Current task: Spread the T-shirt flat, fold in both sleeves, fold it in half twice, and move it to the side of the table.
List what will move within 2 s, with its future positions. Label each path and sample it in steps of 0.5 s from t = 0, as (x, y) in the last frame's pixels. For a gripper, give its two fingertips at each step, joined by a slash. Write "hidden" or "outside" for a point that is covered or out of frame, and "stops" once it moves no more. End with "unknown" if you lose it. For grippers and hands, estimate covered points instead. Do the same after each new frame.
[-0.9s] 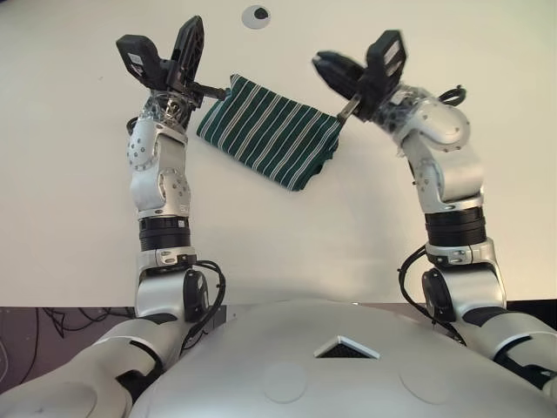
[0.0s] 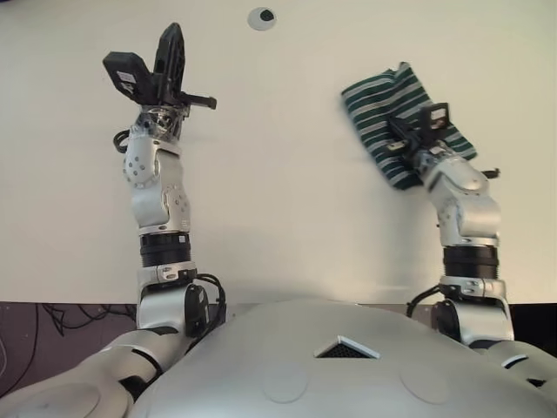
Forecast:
green striped T-shirt: (407, 126) (485, 154) stops
left gripper: (173, 24)/(178, 24) (161, 52)/(165, 52) (176, 88)/(180, 88) (181, 106)/(186, 107) (177, 116)/(182, 117)
right gripper: (387, 120)/(392, 118) (491, 114)/(496, 113) (500, 74)/(506, 74) (478, 95)/(483, 95) (499, 119)/(504, 119)

